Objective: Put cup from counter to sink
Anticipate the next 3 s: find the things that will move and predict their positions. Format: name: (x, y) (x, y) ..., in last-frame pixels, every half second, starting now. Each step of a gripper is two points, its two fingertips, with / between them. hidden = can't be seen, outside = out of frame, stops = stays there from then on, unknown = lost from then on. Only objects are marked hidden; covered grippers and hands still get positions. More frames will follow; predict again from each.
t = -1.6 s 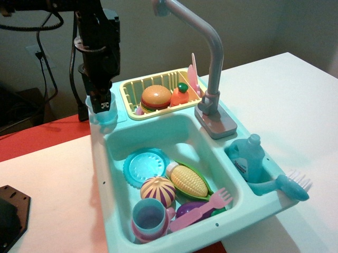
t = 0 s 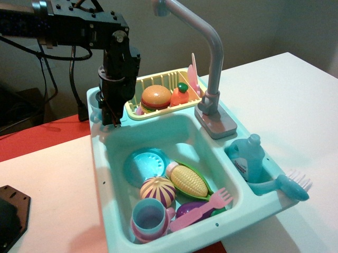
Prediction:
translucent blue cup: (104, 108) (110, 98) (130, 101) (148, 124) (151, 140) (143, 149) (136, 152)
black robot gripper: (107, 125)/(107, 117) (113, 115)/(113, 108) (135, 119)/(134, 112) (152, 143)/(152, 135) (153, 158)/(153, 150) (144, 167)/(145, 159) (136, 170)/(137, 162)

